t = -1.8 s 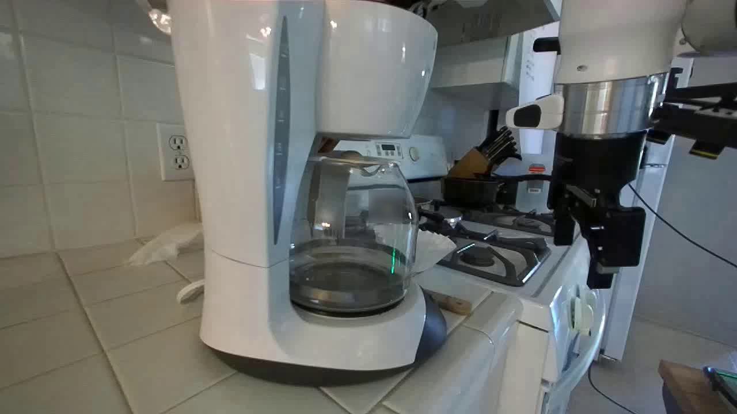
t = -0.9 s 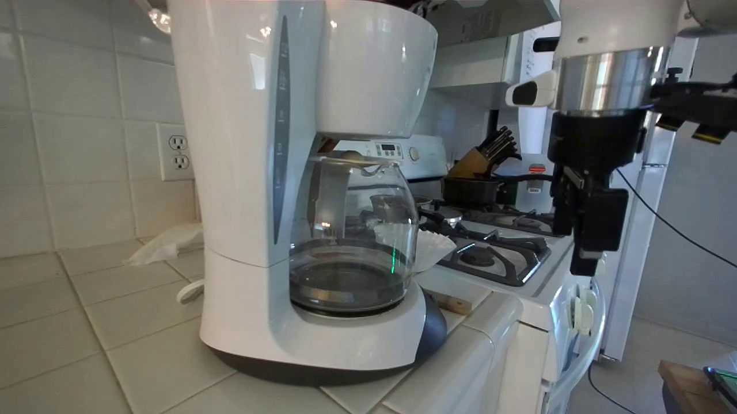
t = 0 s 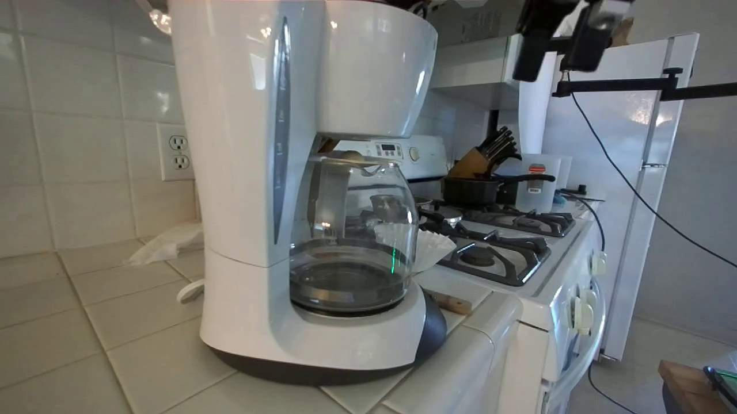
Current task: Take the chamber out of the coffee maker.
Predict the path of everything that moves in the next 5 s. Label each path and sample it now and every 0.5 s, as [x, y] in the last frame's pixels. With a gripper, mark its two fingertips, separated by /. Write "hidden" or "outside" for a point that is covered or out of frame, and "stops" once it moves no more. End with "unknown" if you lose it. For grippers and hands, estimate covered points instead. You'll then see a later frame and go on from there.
gripper: [526, 80]/[575, 71] [478, 58]/[532, 41] [443, 0]/outside outside outside outside outside [389, 10]/[428, 17] [408, 17]/[416, 18] outside outside

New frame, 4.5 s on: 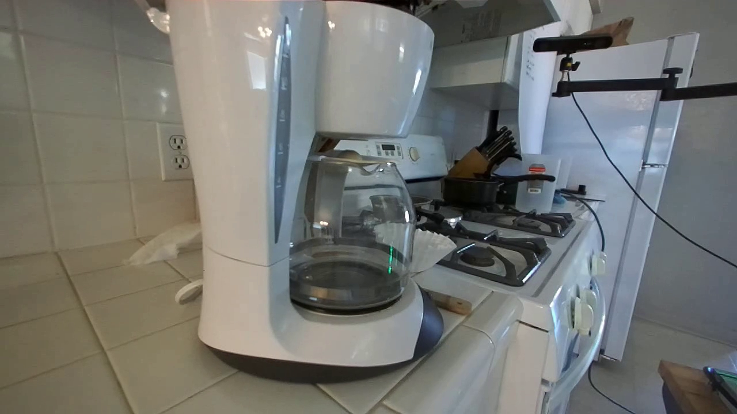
black filter basket with paper filter: hidden hidden hidden hidden hidden hidden [297, 101] [305, 273] [296, 363] [204, 398] [159, 403]
gripper: outside outside outside outside outside outside [453, 38]/[461, 42] [433, 203]/[440, 207] [432, 324]/[439, 328] [378, 391]/[385, 396] outside

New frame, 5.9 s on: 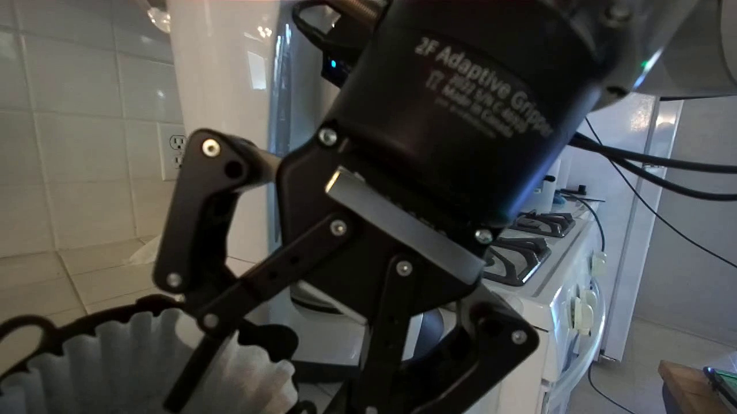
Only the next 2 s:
black filter basket with paper filter: [144, 402] [158, 401] stops
gripper: [192, 397]/outside [156, 221]/[334, 345] [254, 77]/[415, 174] outside outside

